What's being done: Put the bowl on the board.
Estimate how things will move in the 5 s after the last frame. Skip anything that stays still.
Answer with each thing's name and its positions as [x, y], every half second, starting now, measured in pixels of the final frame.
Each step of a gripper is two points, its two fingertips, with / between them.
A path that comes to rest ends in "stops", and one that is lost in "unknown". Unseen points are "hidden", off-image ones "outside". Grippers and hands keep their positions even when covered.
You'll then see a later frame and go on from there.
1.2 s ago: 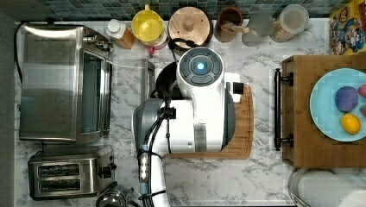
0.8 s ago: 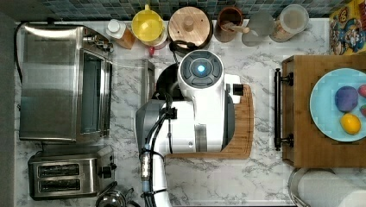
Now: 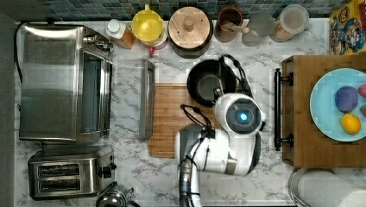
black bowl: [212, 83] [229, 107] [236, 117] [233, 118] stops
gripper: [224, 110]/[222, 105] [239, 136]/[239, 131] [239, 143]/[239, 139] [236, 147]/[236, 137] [233, 149]/[233, 135] [236, 149]/[235, 134] stops

